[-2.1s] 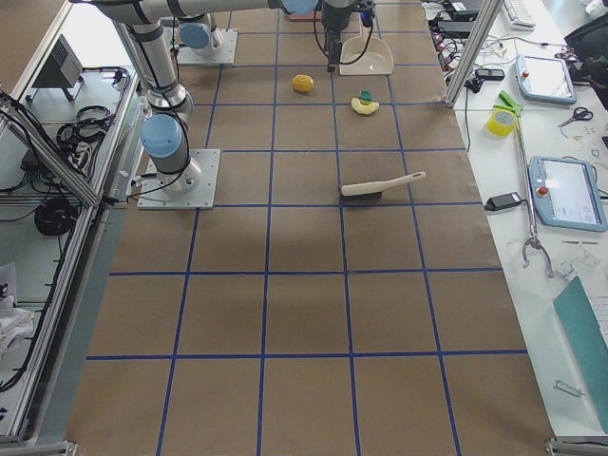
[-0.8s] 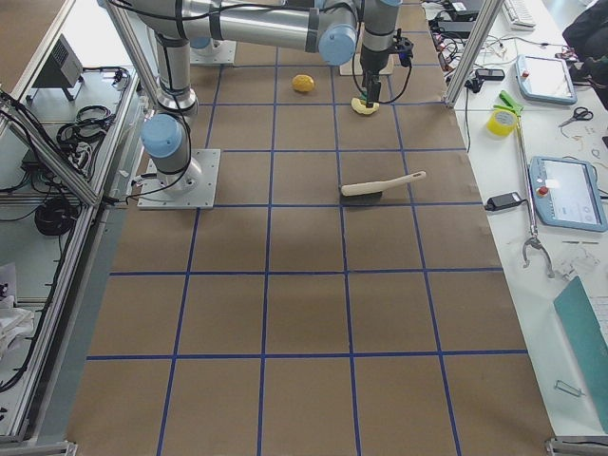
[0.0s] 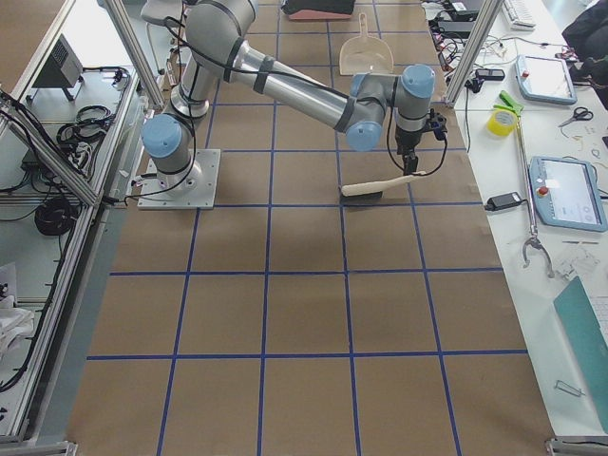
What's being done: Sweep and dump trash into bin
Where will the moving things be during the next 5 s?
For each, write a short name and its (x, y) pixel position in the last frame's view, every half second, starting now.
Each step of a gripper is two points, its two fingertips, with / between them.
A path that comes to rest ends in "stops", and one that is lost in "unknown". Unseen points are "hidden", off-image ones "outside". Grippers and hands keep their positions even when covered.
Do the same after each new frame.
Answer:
beige hand brush with black bristles: (378, 188) (378, 188) (378, 188) (378, 188) (378, 188) (380, 182) (383, 175) (385, 154) (384, 130) (380, 114) (381, 112)
robot's left gripper: outside outside (347, 6)/(366, 8) (354, 20)/(373, 21) (355, 26)/(374, 26) (355, 28)/(373, 29) (361, 30)/(368, 30) (363, 27)/(370, 27) (364, 28)/(371, 28) (362, 35)/(369, 34) (361, 35)/(368, 34)
robot's right gripper: (400, 156)/(406, 176) (405, 170)/(411, 189) (403, 172)/(409, 190) (404, 175)/(408, 190) (404, 178)/(407, 188) (405, 179)/(407, 185) (410, 173)/(411, 179) (415, 150)/(416, 155) (413, 125)/(412, 131) (407, 115)/(407, 121) (408, 113)/(407, 118)

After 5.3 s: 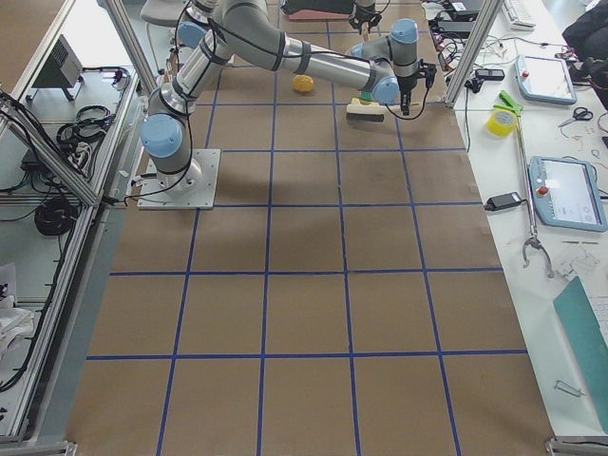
beige hand brush with black bristles: (381, 111) (378, 106) (377, 100) (379, 92) (376, 80) (370, 74) (362, 73) (354, 72) (340, 75) (326, 79) (318, 80)
beige dustpan: (365, 62) (365, 62) (365, 63) (365, 63) (365, 63) (364, 62) (363, 61) (362, 60) (352, 51) (334, 44) (319, 48)
robot's left gripper: (360, 35)/(367, 34) (360, 36)/(367, 35) (360, 36)/(367, 35) (360, 35)/(367, 35) (360, 35)/(367, 35) (360, 35)/(367, 35) (360, 35)/(367, 34) (359, 35)/(366, 34) (352, 33)/(359, 33) (338, 21)/(345, 22) (323, 24)/(330, 24)
robot's right gripper: (406, 111)/(406, 116) (402, 107)/(401, 112) (400, 104)/(399, 109) (406, 94)/(404, 98) (403, 80)/(402, 85) (400, 72)/(398, 77) (396, 73)/(395, 77) (389, 76)/(388, 80) (368, 82)/(367, 87) (353, 85)/(351, 89) (345, 83)/(343, 88)

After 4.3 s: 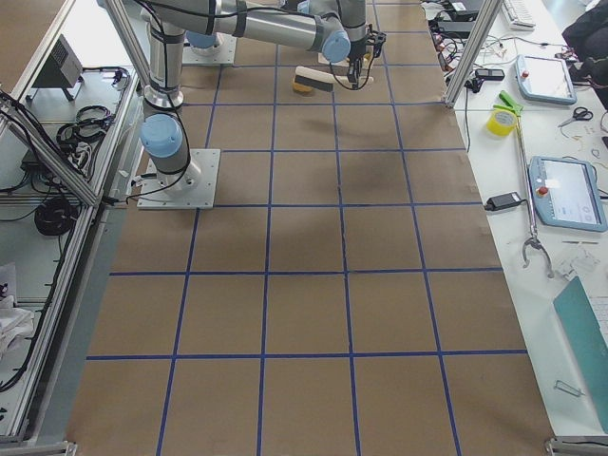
beige hand brush with black bristles: (329, 79) (321, 80) (316, 81) (316, 83) (316, 84) (317, 82) (319, 78) (320, 73) (320, 73) (319, 75) (318, 78)
beige dustpan: (340, 43) (325, 46) (314, 50) (310, 54) (306, 59) stops
orange potato-like lump: (303, 84) hidden hidden hidden (303, 81) hidden hidden hidden hidden hidden (296, 60)
robot's left gripper: (344, 25)/(351, 25) (329, 21)/(336, 22) (316, 28)/(323, 28) (305, 30)/(312, 30) (303, 33)/(310, 33) stops
robot's right gripper: (358, 85)/(356, 89) (349, 82)/(347, 87) (340, 86)/(339, 91) (338, 86)/(336, 90) (340, 87)/(338, 91) (341, 90)/(340, 95) (344, 89)/(343, 94) (347, 81)/(345, 86) (343, 76)/(340, 80) (343, 79)/(341, 83) (342, 82)/(341, 86)

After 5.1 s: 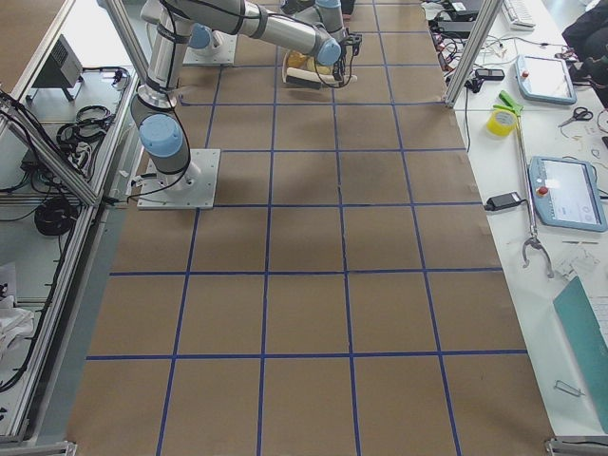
beige hand brush with black bristles: (317, 79) (334, 102) (351, 126) (368, 149) (390, 175) (394, 183) (395, 189) (395, 194) stops
beige dustpan: (307, 59) (315, 47) (323, 35) (331, 22) (334, 5) hidden hidden hidden hidden hidden hidden
orange potato-like lump: (296, 60) (303, 47) (310, 34) (317, 21) hidden hidden hidden hidden hidden hidden hidden
pale yellow curved food piece: (316, 66) (324, 54) (331, 42) (339, 30) (343, 5) hidden hidden hidden hidden hidden hidden
robot's left gripper: (307, 35)/(314, 35) (307, 36)/(314, 36) (312, 30)/(319, 29) (326, 4)/(333, 4) outside outside outside outside outside outside outside
robot's right gripper: (343, 83)/(342, 87) (357, 88)/(356, 93) (381, 113)/(381, 119) (399, 148)/(400, 154) (422, 173)/(424, 179) (427, 186)/(429, 192) (428, 190)/(429, 197) (426, 192)/(427, 198) stops

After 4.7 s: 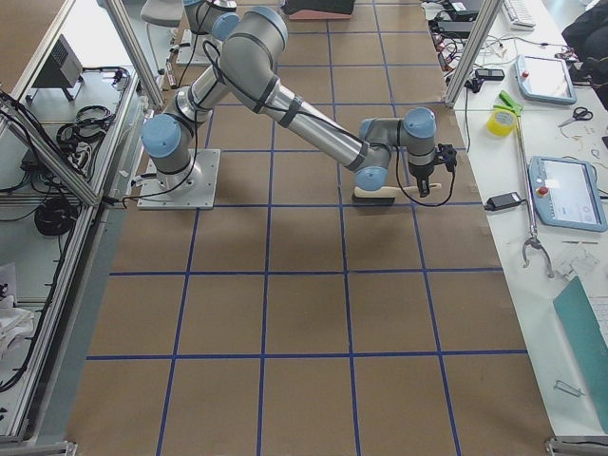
beige dustpan: hidden hidden hidden hidden hidden hidden hidden hidden (359, 18) (363, 26) (368, 38)
robot's left gripper: outside outside outside outside outside outside outside outside outside (360, 6)/(367, 6) (363, 21)/(370, 20)
robot's right gripper: (422, 191)/(423, 197) (421, 190)/(423, 199) (421, 187)/(423, 200) (421, 183)/(423, 200) (420, 180)/(423, 197) (406, 155)/(409, 174) (376, 99)/(382, 120) (349, 65)/(355, 84) (342, 66)/(347, 85) (338, 65)/(343, 84) (335, 66)/(340, 85)

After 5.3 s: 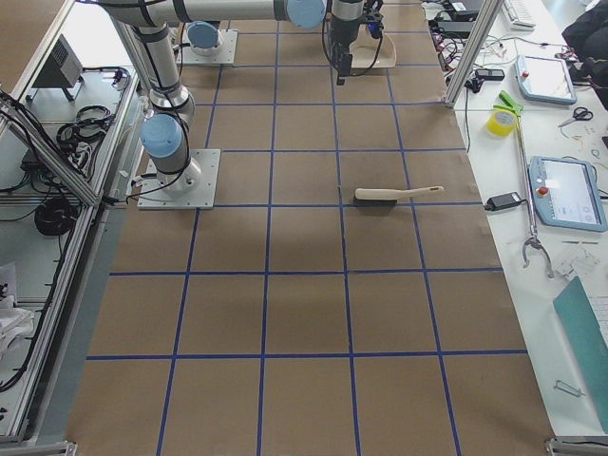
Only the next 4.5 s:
robot's left gripper: (363, 25)/(370, 24) (362, 28)/(369, 27) (361, 29)/(368, 29) (361, 30)/(368, 30) (361, 30)/(368, 30) (360, 30)/(368, 30) (361, 27)/(374, 25) (365, 16)/(379, 17) outside/(379, 6) outside/(361, 3)

